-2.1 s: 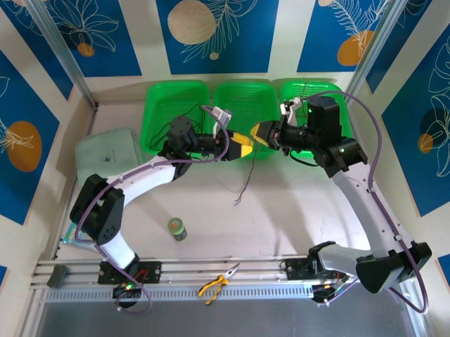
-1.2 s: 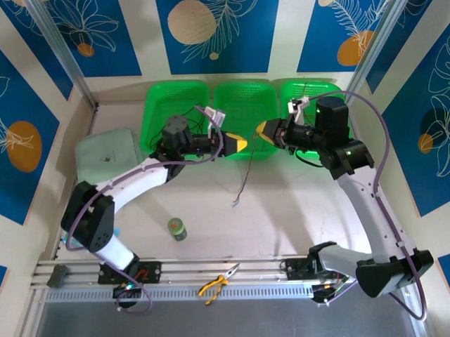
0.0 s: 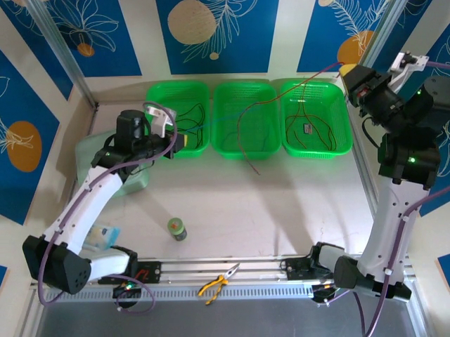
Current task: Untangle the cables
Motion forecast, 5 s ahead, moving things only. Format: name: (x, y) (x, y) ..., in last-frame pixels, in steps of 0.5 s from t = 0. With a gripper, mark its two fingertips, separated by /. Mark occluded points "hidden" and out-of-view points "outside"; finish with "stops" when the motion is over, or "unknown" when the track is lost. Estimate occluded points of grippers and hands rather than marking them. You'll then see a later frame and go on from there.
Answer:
red cable: (266, 103) (288, 77) (300, 65) (317, 59) (337, 60) (350, 65) (381, 75) (412, 85) (417, 92) (385, 94) (353, 96)
blue cable: (229, 118) (222, 109) (213, 108) (206, 116) (201, 121) (194, 129) (184, 146) (173, 164) (170, 166) (178, 145) (185, 125)
robot's left gripper: (185, 137)/(186, 138) (172, 136)/(173, 136) (160, 137)/(160, 137) (151, 143)/(152, 143) (143, 144)/(143, 144) (131, 146)/(132, 146) (129, 147)/(130, 147) (119, 146)/(119, 146) (126, 136)/(127, 136) (146, 105)/(146, 105) (155, 92)/(155, 92)
robot's right gripper: (345, 68)/(345, 69) (375, 37)/(375, 37) (396, 22)/(396, 23) outside outside outside outside outside outside (422, 7)/(422, 7) (379, 19)/(379, 20)

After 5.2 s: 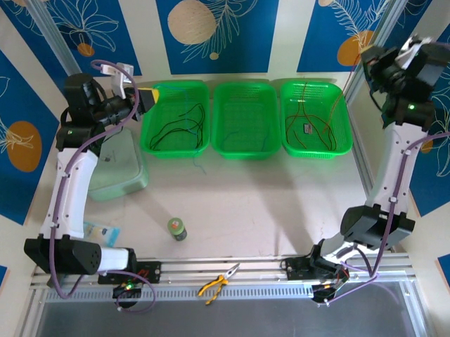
red cable: (340, 97) (329, 130) (324, 127) (323, 127) (326, 127) (327, 126) (324, 125) (322, 123) (320, 122) stops
blue cable: (188, 117) (190, 118) (192, 108) (207, 94) (228, 84) (239, 88) (244, 99) (250, 111) (251, 115) stops
robot's left gripper: (157, 92)/(158, 92) (157, 90)/(157, 90) (159, 84)/(159, 84) (172, 57)/(173, 57) (206, 25)/(206, 26) (226, 39)/(227, 40) (237, 105)/(245, 108) (231, 110)/(247, 113) (229, 98)/(245, 102) stops
robot's right gripper: (363, 51)/(363, 51) (334, 108)/(334, 108) (317, 123)/(323, 134) (320, 116)/(332, 136) (325, 124)/(337, 145) (339, 126)/(348, 147) (325, 125)/(337, 144) (316, 120)/(326, 130) (306, 117)/(312, 118) (311, 123)/(317, 123) (314, 126)/(319, 126)

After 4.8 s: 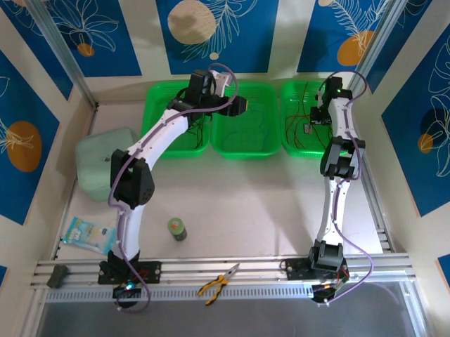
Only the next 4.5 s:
robot's left gripper: (229, 101)/(245, 104) (230, 103)/(245, 106) (230, 103)/(245, 106) (228, 100)/(243, 103) (221, 107)/(239, 111) (162, 110)/(185, 111) (131, 146)/(157, 147) (126, 158)/(152, 159) (128, 164)/(153, 164) (132, 155)/(157, 156)
robot's right gripper: (314, 124)/(319, 124) (314, 131)/(318, 131) (316, 132)/(316, 132) (317, 130)/(317, 130) (308, 134)/(324, 135) (304, 124)/(329, 128) (292, 150)/(316, 153) (290, 149)/(314, 150) (285, 155)/(308, 154) (285, 156)/(307, 155)

